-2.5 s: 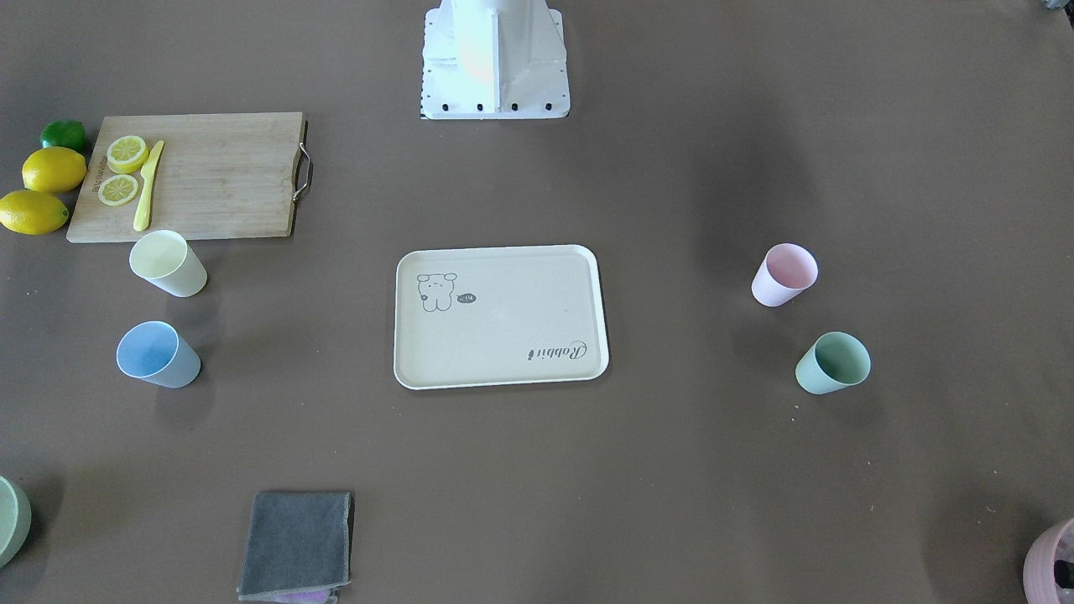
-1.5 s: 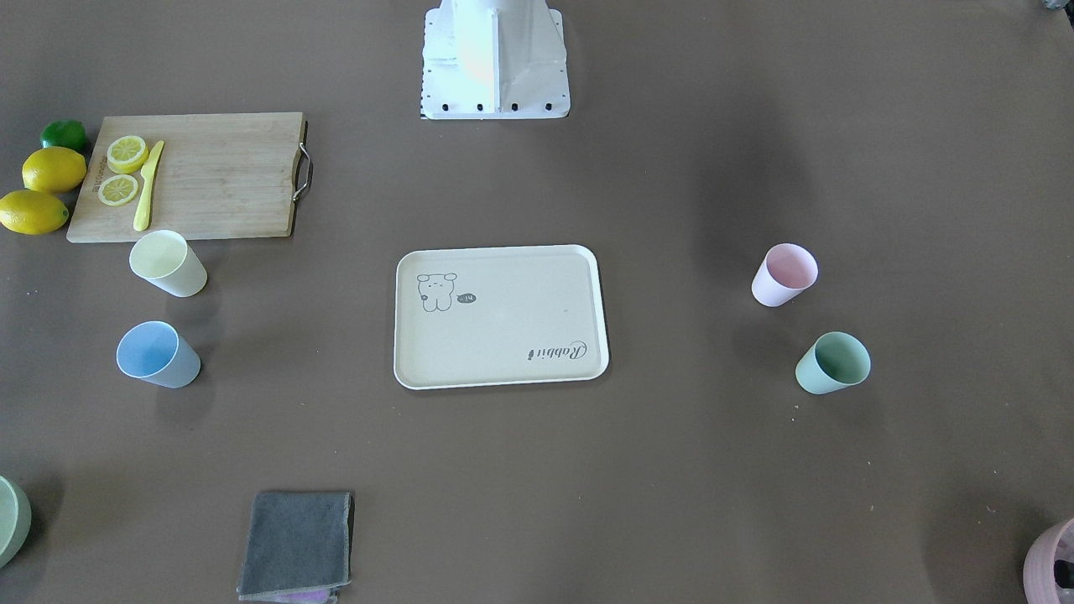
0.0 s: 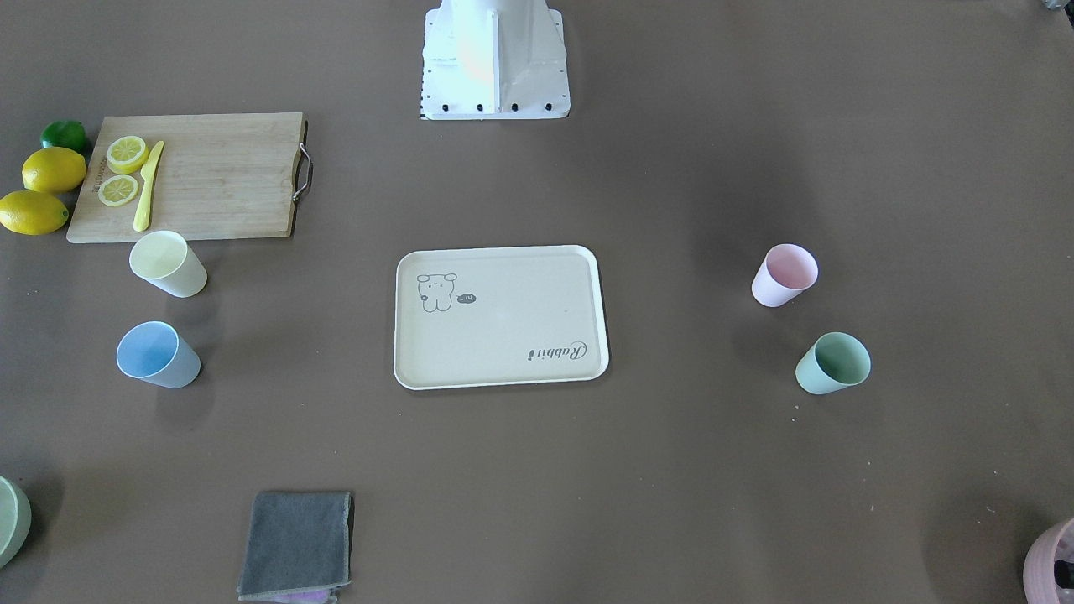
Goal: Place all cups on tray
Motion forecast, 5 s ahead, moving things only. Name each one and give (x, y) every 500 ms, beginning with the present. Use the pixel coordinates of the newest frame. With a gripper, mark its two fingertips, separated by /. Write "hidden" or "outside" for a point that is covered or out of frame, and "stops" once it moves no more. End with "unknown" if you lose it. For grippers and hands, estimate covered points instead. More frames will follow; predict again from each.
green cup: (832, 362) (832, 362) (832, 362) (830, 362) (820, 360) (783, 358) (709, 353) (661, 344) (614, 335) (581, 331) (587, 337)
robot's left gripper: outside outside/(1025, 290) (976, 343)/(912, 327) (904, 363)/(850, 352) (861, 358)/(847, 355) (824, 366)/(823, 366) (717, 347)/(715, 347) (632, 324)/(630, 324) (611, 321)/(610, 321) (625, 328)/(605, 326) (688, 333)/(623, 324)
robot's right gripper: outside outside (75, 331)/outside (93, 331)/(14, 335) (93, 331)/(14, 335) (91, 332)/(13, 335) (91, 333)/(13, 335) (100, 335)/(23, 337) (113, 333)/(38, 336) (122, 335)/(48, 337) (130, 339)/(64, 340)

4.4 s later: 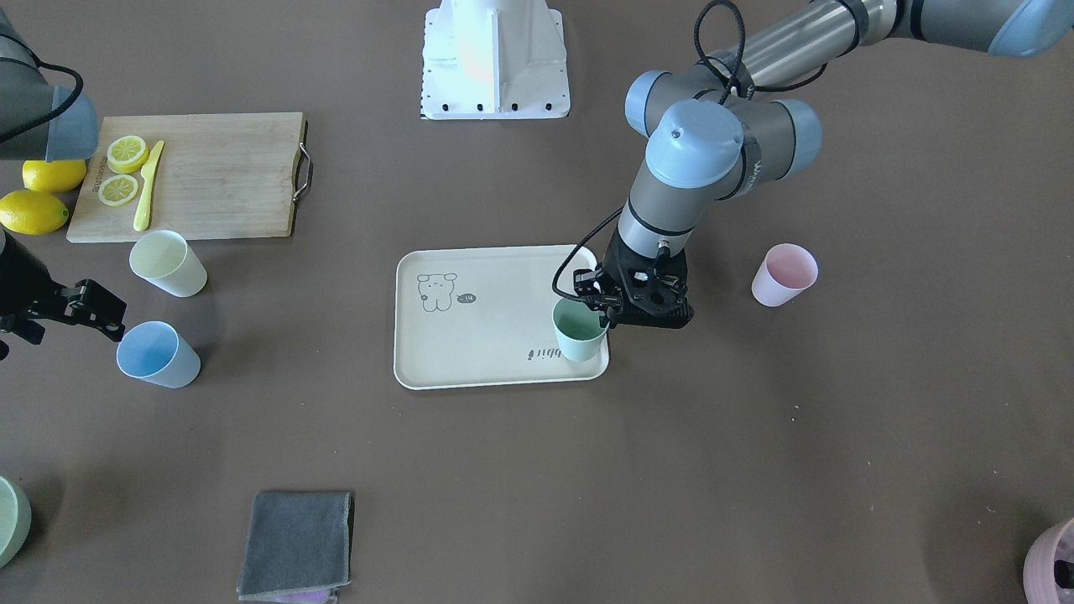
blue cup: (158, 354) (158, 354) (182, 353) (208, 352) (248, 347) (349, 330) (422, 320) (421, 330) (419, 339) stops
robot's left gripper: (613, 324)/(607, 323) (673, 334)/(618, 327) (708, 328)/(641, 317) (731, 333)/(663, 321) (815, 329)/(747, 313) (867, 307)/(802, 291) (878, 300)/(814, 285) (879, 299)/(815, 284) (882, 296)/(818, 282) (879, 290)/(817, 278) (841, 279)/(795, 270)
robot's right gripper: (119, 335)/(44, 337) (127, 337)/(58, 339) (146, 353)/(98, 353) (153, 351)/(148, 351) (228, 345)/(226, 344) (357, 319)/(355, 319) (408, 315)/(406, 314) (399, 335)/(397, 335) (415, 336)/(381, 328) (371, 310)/(303, 298) (283, 280)/(207, 272)

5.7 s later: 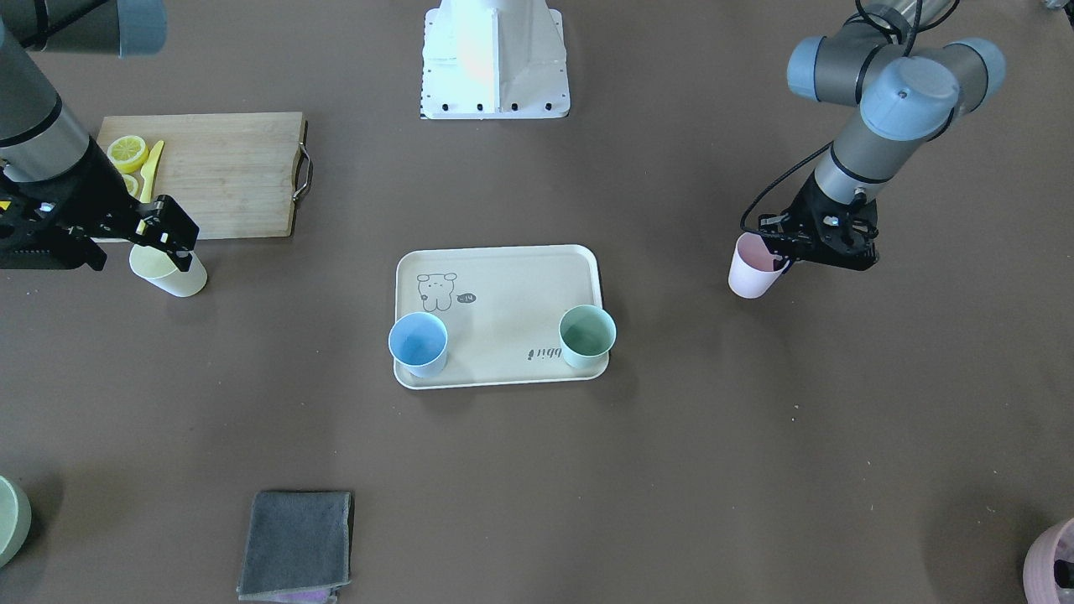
pink cup: (757, 265) (695, 268) (633, 272) (571, 275) stops
cream cup: (168, 263) (168, 263) (168, 263) (168, 263) (168, 263) (168, 263) (184, 262) (242, 258) (300, 254) (349, 255) (397, 256)
robot's left gripper: (780, 268)/(779, 268) (708, 256)/(706, 255) (621, 257)/(619, 257) (595, 263)/(588, 262) (635, 253)/(575, 244) (693, 255)/(623, 244) (704, 258)/(633, 247) (749, 271)/(676, 258) (872, 288)/(795, 268) (997, 293)/(918, 270) (1010, 288)/(932, 265)
robot's right gripper: (186, 265)/(106, 265) (144, 256)/(68, 255) (124, 250)/(47, 249) (115, 250)/(39, 247) (128, 257)/(56, 255) (163, 248)/(98, 250) (157, 257)/(115, 258) (165, 260)/(162, 260) (266, 253)/(264, 253) (364, 241)/(362, 240) (393, 244)/(392, 243)

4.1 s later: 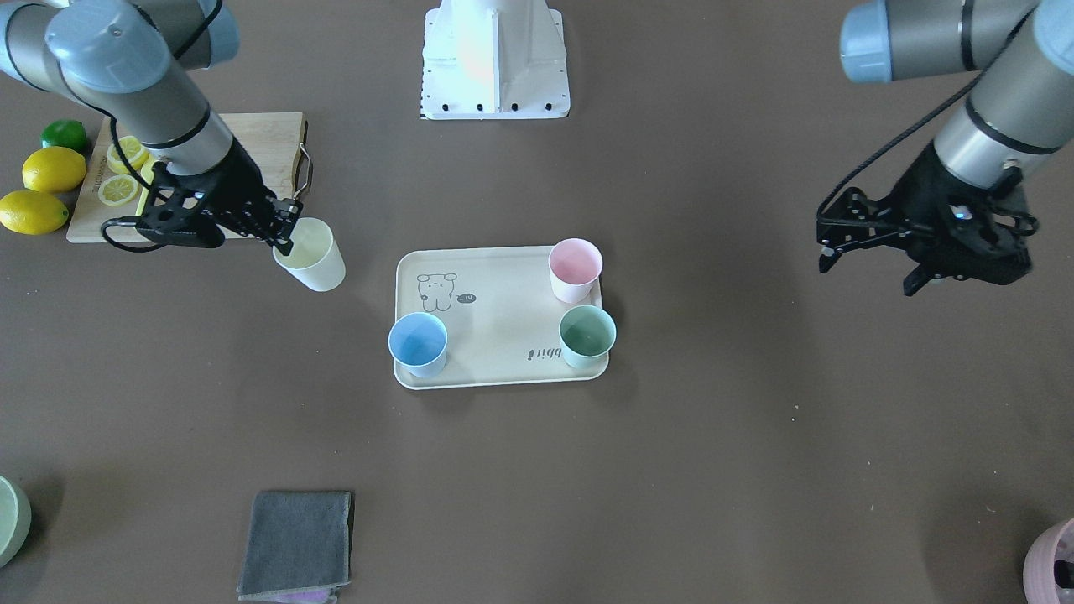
cream cup: (310, 253) (358, 255) (406, 256) (414, 257) stops
robot's left gripper: (902, 289)/(825, 268) (1005, 292)/(926, 269) (1010, 288)/(932, 264) (1014, 286)/(936, 262) outside/(1034, 248) outside outside outside outside stops
robot's right gripper: (288, 250)/(286, 250) (375, 242)/(373, 242) (395, 244)/(392, 243) (411, 247)/(361, 243) (324, 264)/(256, 257) (97, 283)/(12, 287) outside outside outside outside outside

